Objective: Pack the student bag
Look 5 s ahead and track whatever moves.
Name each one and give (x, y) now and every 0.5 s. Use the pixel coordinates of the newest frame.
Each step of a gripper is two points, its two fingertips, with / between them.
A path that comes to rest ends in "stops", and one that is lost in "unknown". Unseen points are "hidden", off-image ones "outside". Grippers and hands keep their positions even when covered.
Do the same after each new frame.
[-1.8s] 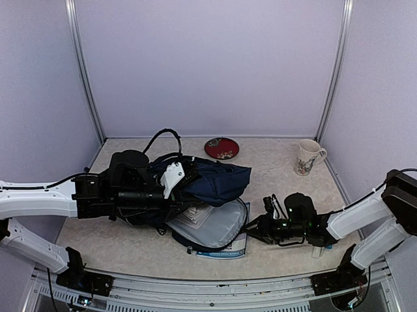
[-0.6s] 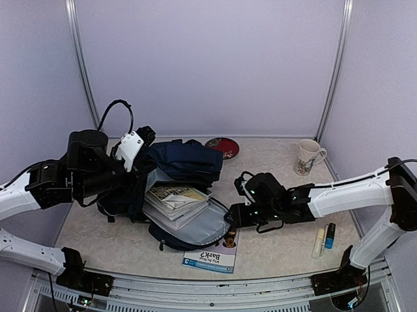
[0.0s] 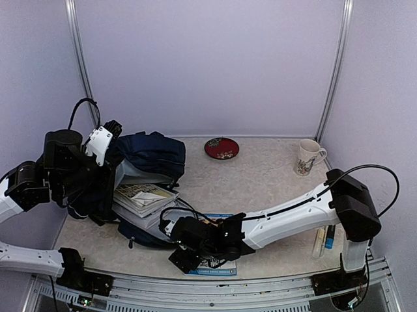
navy blue backpack: (132, 189) (132, 190) (139, 199) (143, 207) (146, 209) (142, 210) (138, 211) (139, 210) (139, 207) (149, 203) (155, 202)
"Why Do Dogs Bark?" book: (210, 243) (218, 241) (231, 234) (230, 232) (219, 226) (212, 219) (207, 216) (213, 206) (227, 183) (221, 188) (229, 186)
robot's left gripper: (118, 154)/(121, 156) (122, 160)/(124, 162) (141, 178)/(143, 180) (153, 196)/(154, 198) (170, 214)/(171, 216) (171, 215)/(173, 217) (169, 217)/(171, 219) (169, 215)/(171, 217) (161, 191)/(163, 193) (164, 184)/(166, 186) (176, 182)/(178, 184)
robot's right gripper: (173, 260)/(189, 241) (191, 255)/(207, 239) (207, 252)/(222, 235) (248, 238)/(263, 236) (228, 235)/(239, 238) (222, 223)/(232, 229) (210, 215)/(219, 220) (217, 222)/(217, 222) (238, 199)/(239, 199) (243, 210)/(244, 209) (257, 205)/(258, 204)

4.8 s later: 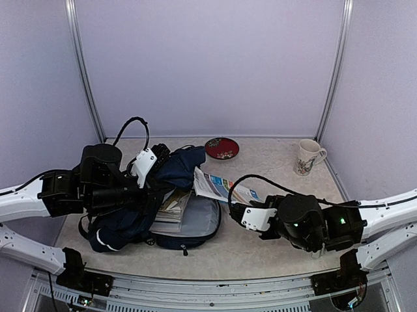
navy blue backpack: (152, 203) (159, 200) (166, 197) (167, 194) (167, 194) stops
"Why Do Dogs Bark?" book: (226, 188) (233, 183) (240, 178) (244, 174) (244, 174) (245, 165) (251, 140) (257, 142) (256, 151) (256, 160) (256, 161)
robot's left gripper: (172, 183)/(174, 186) (183, 180)/(185, 182) (188, 174)/(191, 176) (191, 168)/(193, 170) (192, 168)/(194, 169) (191, 162)/(193, 164) (181, 161)/(184, 162) (184, 162)/(186, 163) (194, 160)/(197, 161) (192, 163)/(195, 163) (190, 162)/(192, 163)
robot's right gripper: (250, 206)/(250, 205) (266, 194)/(266, 193) (264, 196)/(264, 196) (264, 193)/(264, 193) (263, 194)/(264, 193) (266, 186)/(266, 186) (275, 160)/(276, 159) (282, 158)/(283, 157) (284, 168)/(285, 167) (279, 175)/(279, 174) (280, 174)/(280, 173)

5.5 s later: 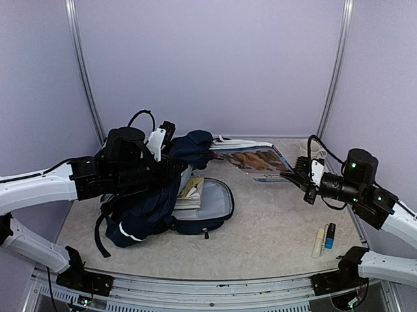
"Why Do Dogs Bark?" book: (254, 161) (218, 195) (225, 191) (220, 175) (202, 181) (183, 190) (185, 196) (186, 196) (183, 196) (171, 198) (169, 200)
robot's left gripper: (183, 163)/(185, 164) (179, 162)/(181, 164) (180, 170)/(182, 172) (181, 175)/(182, 177) (180, 179)/(182, 182) (179, 178)/(181, 181) stops
robot's right gripper: (281, 173)/(282, 173) (258, 194)/(258, 193) (252, 189)/(253, 188) (246, 167)/(247, 166) (227, 177)/(227, 176) (193, 195)/(193, 184) (189, 226)/(190, 191) (234, 185)/(242, 178) (210, 194)/(216, 190) (193, 202)/(197, 200) (186, 218)/(191, 211)

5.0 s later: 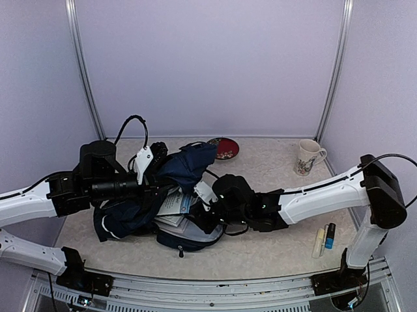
navy blue backpack: (161, 197) (162, 197) (165, 194) (176, 185) (194, 180) (191, 177) (193, 176) (200, 177) (197, 175) (192, 174) (190, 174)
"Why Do Dogs Bark?" book: (169, 200) (169, 201) (170, 198) (173, 189) (189, 195) (193, 187) (195, 186) (205, 187) (200, 188) (196, 189) (193, 190)
robot's left gripper: (176, 178)/(178, 181) (176, 177)/(177, 180) (176, 177)/(177, 180) (168, 167)/(169, 170) (173, 157)/(174, 160) (165, 155)/(166, 157) (167, 153)/(168, 155) (176, 149)/(177, 151) (161, 144)/(162, 146) (151, 145)/(153, 146) (149, 144)/(151, 145)
robot's right gripper: (184, 216)/(190, 211) (225, 204)/(240, 197) (216, 216)/(225, 216) (228, 186)/(229, 186) (244, 138)/(245, 138) (239, 131)/(240, 131) (237, 130)/(237, 130) (250, 128)/(251, 127) (267, 112)/(282, 105) (271, 139)/(286, 133) (251, 156)/(255, 146)

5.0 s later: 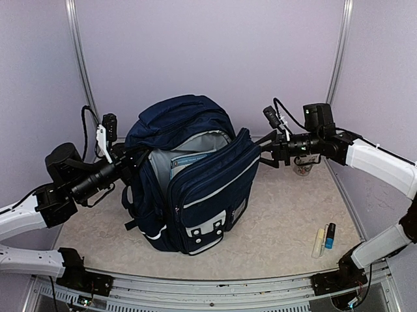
navy blue backpack: (190, 174) (179, 172) (180, 171) (180, 169) (180, 168) (182, 168) stops
"Why Do Dogs Bark?" book: (193, 190) (184, 195) (185, 194) (185, 193) (185, 193) (186, 194) (186, 194) hidden hidden hidden hidden
robot's left gripper: (149, 144)/(151, 145) (160, 132)/(162, 134) (157, 128)/(159, 129) (157, 129)/(159, 130) (143, 118)/(161, 125) (126, 109)/(147, 120) (136, 84)/(136, 108) (187, 146)/(197, 177) (184, 161)/(185, 164) (186, 162)/(186, 165) (186, 164)/(187, 167)
robot's right gripper: (250, 157)/(253, 147) (215, 207)/(216, 195) (245, 188)/(250, 169) (218, 175)/(227, 164) (224, 170)/(224, 170) (230, 167)/(230, 167) (229, 164)/(229, 164) (228, 164)/(228, 164) (248, 166)/(253, 160) (230, 211)/(233, 205) (226, 205)/(230, 198)

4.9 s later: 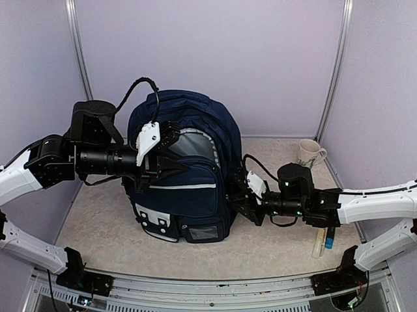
robot's right gripper: (227, 205)/(230, 198) (226, 203)/(226, 203) (232, 198)/(233, 193) (230, 215)/(232, 205) (225, 211)/(225, 206) (232, 208)/(232, 206) (235, 201)/(235, 198) (235, 181)/(235, 181) (231, 188)/(231, 187) (225, 189)/(225, 187) (224, 193)/(224, 191)

